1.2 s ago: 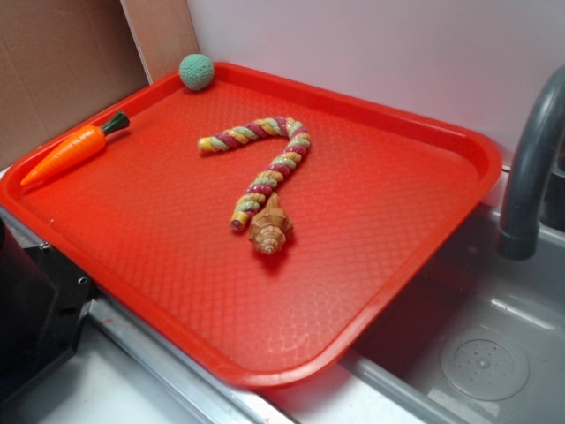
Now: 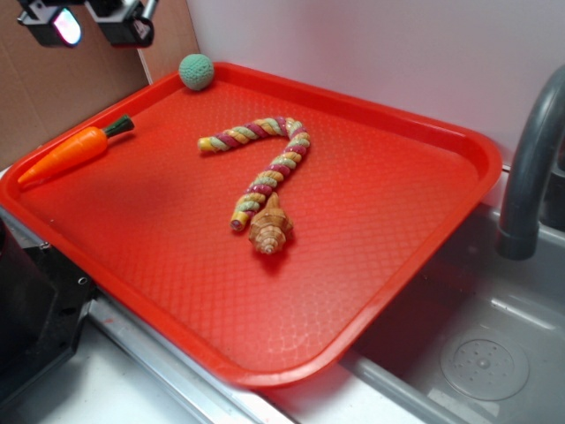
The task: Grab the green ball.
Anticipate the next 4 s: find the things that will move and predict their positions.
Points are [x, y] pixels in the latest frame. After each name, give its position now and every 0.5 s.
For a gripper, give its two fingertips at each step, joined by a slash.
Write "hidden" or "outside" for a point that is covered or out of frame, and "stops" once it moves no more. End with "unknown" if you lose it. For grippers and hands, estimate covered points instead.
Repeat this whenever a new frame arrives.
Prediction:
green crocheted ball: [196, 72] [196, 72] [196, 72] [196, 72] [196, 72] [195, 72] [186, 73] [162, 62] [141, 67]
robot's right gripper: [78, 46]/[137, 45] [84, 48]/[142, 48] [103, 53]/[158, 52] [153, 74]/[205, 70] [161, 77]/[211, 73] [181, 80]/[228, 76] [183, 80]/[212, 78] [159, 62]/[180, 62] [140, 64]/[159, 63]

